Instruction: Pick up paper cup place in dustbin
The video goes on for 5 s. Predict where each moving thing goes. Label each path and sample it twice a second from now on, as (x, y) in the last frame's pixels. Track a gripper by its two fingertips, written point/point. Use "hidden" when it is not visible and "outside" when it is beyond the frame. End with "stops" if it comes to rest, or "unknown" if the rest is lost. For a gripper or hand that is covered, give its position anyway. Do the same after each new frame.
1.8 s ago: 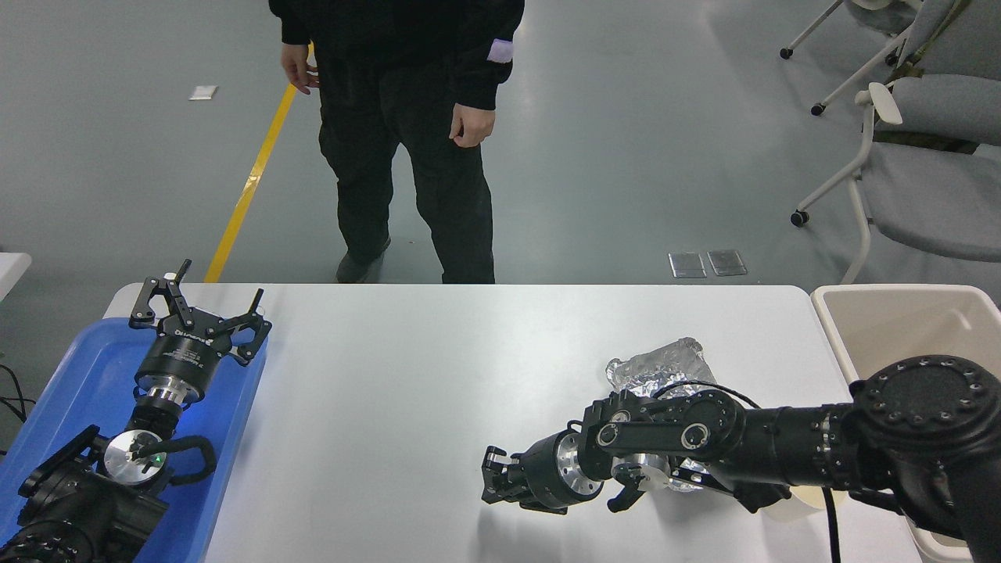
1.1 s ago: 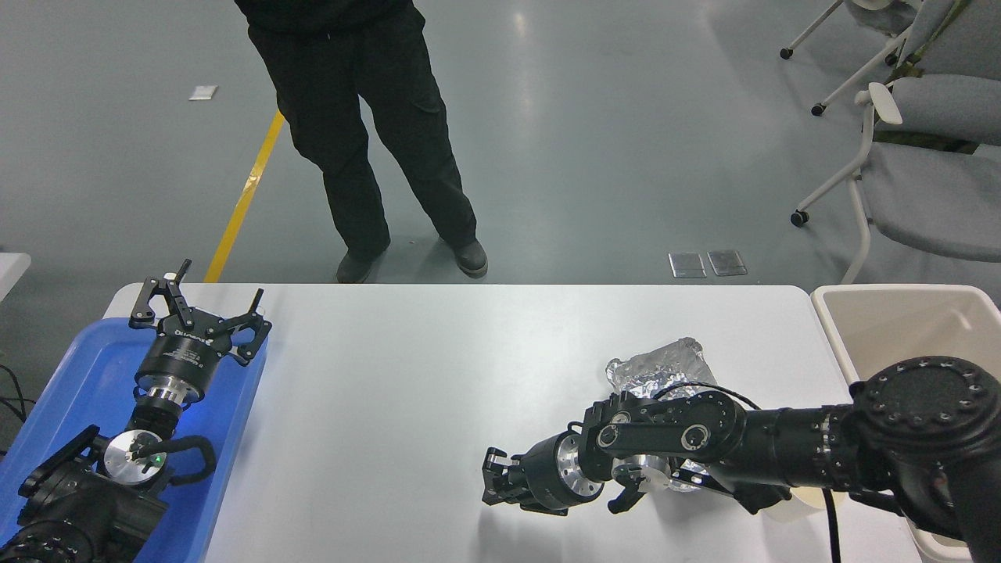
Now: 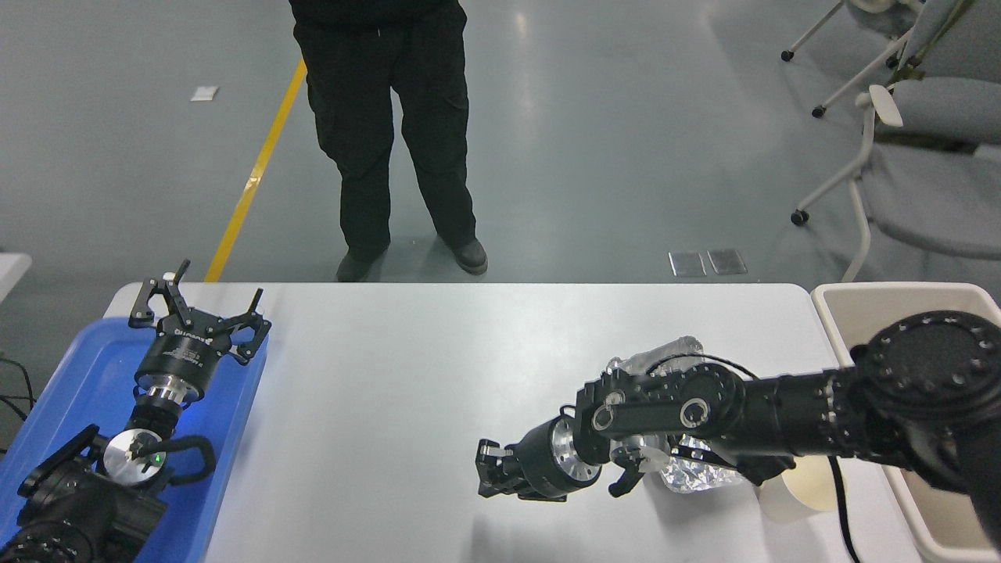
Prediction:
robot's right gripper: (490, 489)/(490, 489) (599, 442)/(599, 442) (663, 356)/(713, 364) (685, 276)/(780, 291) (735, 263)/(834, 283) (783, 322)/(880, 339) (816, 412)/(902, 438) (824, 479)/(905, 510) (842, 504)/(853, 509) (838, 501)/(838, 501) (835, 493)/(835, 493)

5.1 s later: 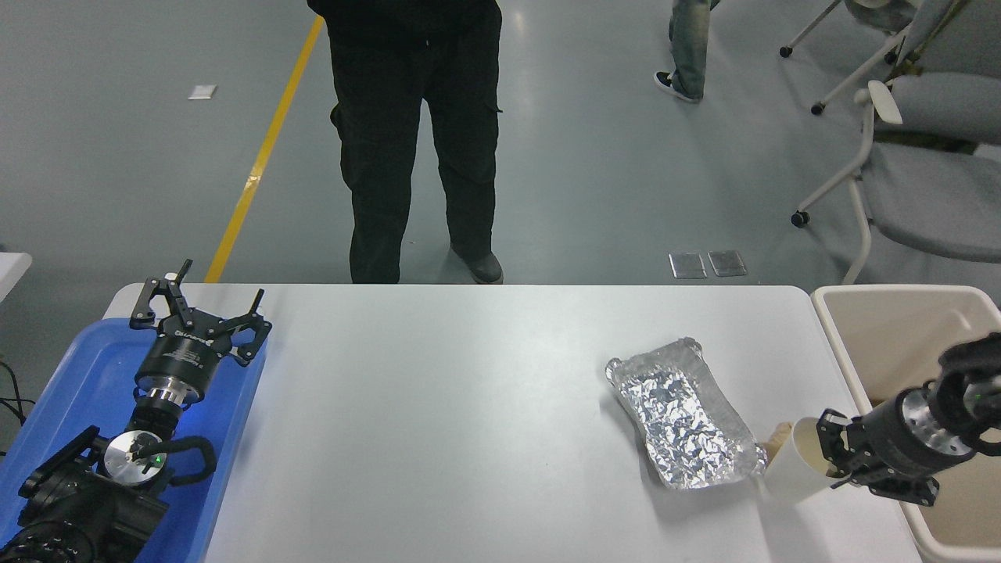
white paper cup: (799, 460) (812, 387) (824, 326) (865, 280) (979, 308) (984, 355) (976, 369) (942, 424) hidden hidden hidden
robot's right gripper: (835, 482)/(835, 482) (851, 400)/(851, 400) (873, 333)/(873, 333) (915, 299)/(915, 299) outside outside outside (995, 374)/outside (992, 365)/outside (898, 321)/(969, 364) (787, 293)/(870, 319)

